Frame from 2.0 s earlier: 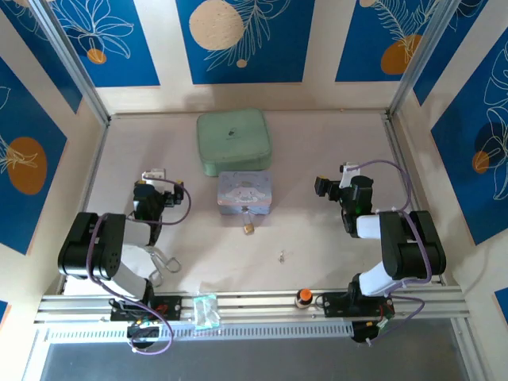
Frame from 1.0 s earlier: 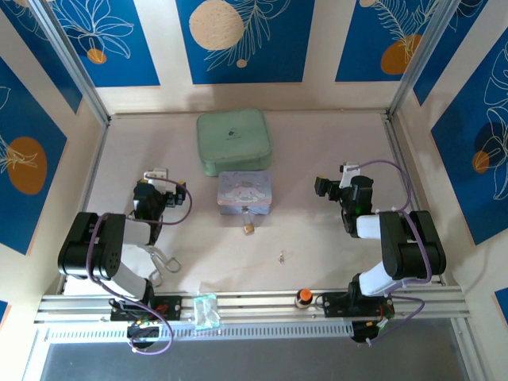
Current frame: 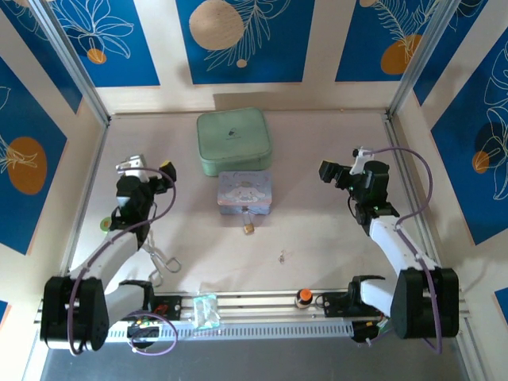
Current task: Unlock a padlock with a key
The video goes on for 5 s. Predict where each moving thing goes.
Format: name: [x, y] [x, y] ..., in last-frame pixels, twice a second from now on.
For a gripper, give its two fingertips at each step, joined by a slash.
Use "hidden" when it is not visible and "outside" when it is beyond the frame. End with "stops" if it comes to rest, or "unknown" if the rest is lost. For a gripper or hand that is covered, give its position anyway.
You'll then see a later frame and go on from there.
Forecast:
left gripper: [167, 163]/[141, 167] [184, 175]/[156, 183] [234, 218]/[211, 213] [250, 246]/[226, 237] [249, 243]/[226, 236] [247, 241]/[225, 236] [247, 241]/[225, 236] [248, 241]/[225, 236] [249, 242]/[227, 236] stops
right gripper: [325, 162]/[352, 167] [325, 171]/[352, 181] [289, 214]/[312, 211] [274, 247]/[291, 244] [271, 257]/[284, 252] [274, 259]/[284, 253] [275, 260]/[284, 254] [277, 259]/[285, 254] [280, 259]/[287, 254] [284, 259]/[289, 255] [286, 259]/[290, 255]

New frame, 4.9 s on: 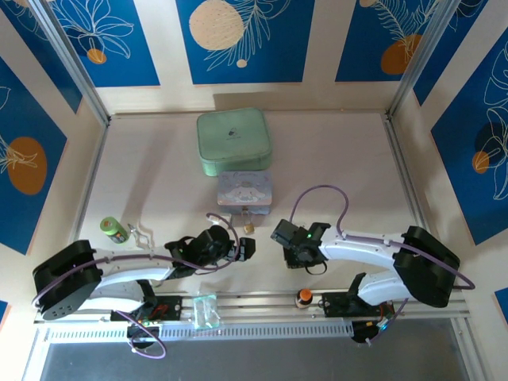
left gripper: [252, 242]/[230, 237] [253, 241]/[231, 236] [253, 240]/[233, 236] [264, 232]/[248, 226] [273, 232]/[256, 228] [274, 232]/[260, 229] [275, 235]/[264, 232] [276, 240]/[269, 237] [273, 243]/[268, 239] [267, 243]/[262, 240] [264, 243]/[258, 239]
right gripper: [287, 259]/[291, 255] [284, 259]/[287, 256] [283, 260]/[285, 256] [283, 256]/[283, 252] [276, 254]/[277, 251] [275, 251]/[276, 248] [275, 250]/[275, 247] [276, 253]/[277, 250] [281, 251]/[283, 247] [287, 246]/[292, 242] [287, 248]/[293, 243]

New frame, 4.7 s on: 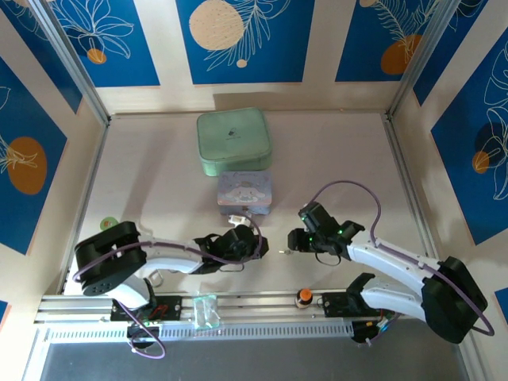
small silver key: [285, 252] hidden hidden hidden hidden [280, 261] hidden hidden [271, 260] [269, 260] hidden
left gripper: [265, 244]/[260, 240] [262, 242]/[257, 239] [259, 240]/[253, 237] [255, 239]/[248, 236] [250, 238]/[244, 234] [252, 239]/[244, 233] [255, 240]/[245, 234] [255, 242]/[247, 236] [257, 243]/[247, 237] [250, 241]/[240, 236] [243, 243]/[233, 236]
right gripper: [290, 244]/[295, 240] [285, 250]/[291, 245] [281, 254]/[287, 249] [277, 256]/[284, 251] [274, 258]/[280, 254] [274, 254]/[281, 247] [273, 255]/[281, 247] [271, 263]/[277, 256] [272, 251]/[281, 245] [263, 254]/[274, 248] [262, 260]/[272, 255]

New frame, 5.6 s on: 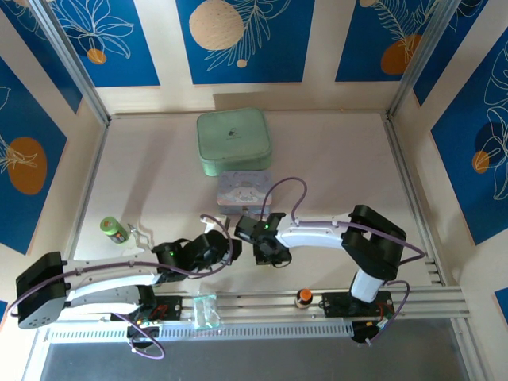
small silver key: hidden hidden [287, 256] [284, 253] [279, 248] [273, 243] [264, 239] [257, 233] [252, 222] [246, 213] [245, 212]
left gripper: [240, 244]/[229, 237] [240, 244]/[230, 237] [254, 241]/[239, 234] [265, 238]/[251, 232] [273, 233]/[266, 230] [278, 230]/[277, 228] [268, 228]/[266, 225] [259, 223]/[257, 221] [252, 213]/[250, 211] [247, 204]/[245, 202] [246, 203]/[244, 201]
right gripper: [261, 263]/[268, 259] [264, 259]/[267, 256] [279, 255]/[280, 252] [283, 251]/[284, 248] [277, 246]/[278, 243] [272, 242]/[273, 238] [267, 239]/[270, 232] [261, 234]/[264, 227] [252, 225]/[254, 222] [246, 219]/[247, 216] [245, 217]/[246, 214]

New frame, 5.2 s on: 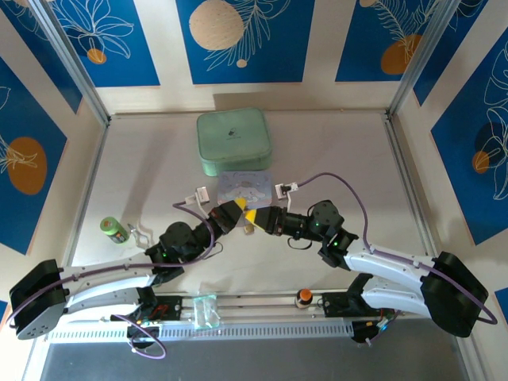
small silver key: [245, 212] [245, 211] [250, 212] [263, 219] [272, 229] [273, 231] [271, 233] [267, 234] stops
left gripper: [246, 202]/[244, 200] [246, 203]/[242, 199] [246, 208]/[237, 205] [253, 224]/[235, 220] [259, 223]/[240, 223] [256, 224]/[242, 224] [253, 226]/[244, 226] [253, 228]/[246, 228] [255, 230]/[248, 231] [257, 230]/[249, 232] [258, 230]/[252, 233]
right gripper: [245, 216]/[246, 214] [245, 216]/[246, 214] [250, 216]/[251, 214] [265, 222]/[266, 220] [273, 232]/[274, 230] [275, 234]/[275, 232] [273, 236]/[274, 234] [268, 237]/[269, 234] [267, 239]/[269, 236] stops

